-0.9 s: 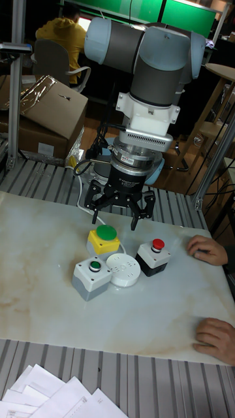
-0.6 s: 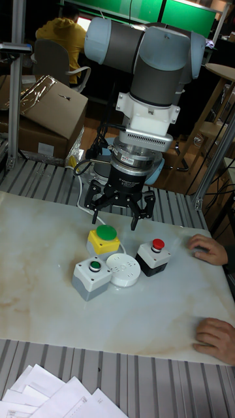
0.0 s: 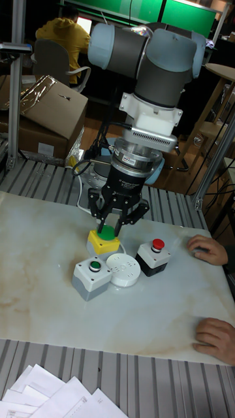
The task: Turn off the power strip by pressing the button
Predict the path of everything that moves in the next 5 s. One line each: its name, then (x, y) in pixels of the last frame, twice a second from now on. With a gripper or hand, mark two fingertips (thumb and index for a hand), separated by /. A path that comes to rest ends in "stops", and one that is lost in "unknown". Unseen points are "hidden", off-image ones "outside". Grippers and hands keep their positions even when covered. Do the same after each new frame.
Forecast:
black two-finger gripper: (99, 232)/(116, 236) (112, 230)/(117, 232) (122, 233)/(126, 235) (130, 239)/(133, 240) (127, 247)/(131, 248) (124, 245)/(127, 247) (122, 245)/(124, 246) (122, 244)/(125, 246) (123, 244)/(126, 246) (123, 245)/(126, 247) (122, 254)/(125, 256)
hand on the left: (195, 255)/(189, 251) (194, 255)/(190, 253) (195, 255)/(190, 253) (195, 255)/(190, 252) (195, 255)/(190, 254) (194, 256)/(191, 255) (194, 256)/(191, 256) (194, 256)/(191, 256) (194, 256)/(191, 256) (192, 257)/(188, 255) (180, 261)/(170, 245)

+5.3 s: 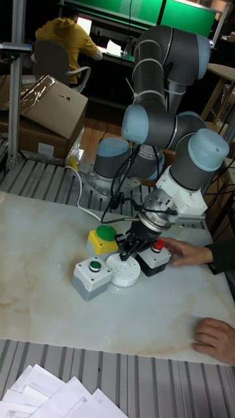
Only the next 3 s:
black and white box with red button: (153, 258) (154, 262) (155, 265) stops
black two-finger gripper: (121, 259)/(124, 261) (121, 262)/(124, 264) (120, 266)/(123, 267) (121, 265)/(124, 267) (122, 263)/(125, 265) (127, 257)/(130, 259) (131, 252)/(134, 254)
hand on the left: (173, 264)/(160, 239) (172, 266)/(161, 244) (170, 268)/(162, 248) stops

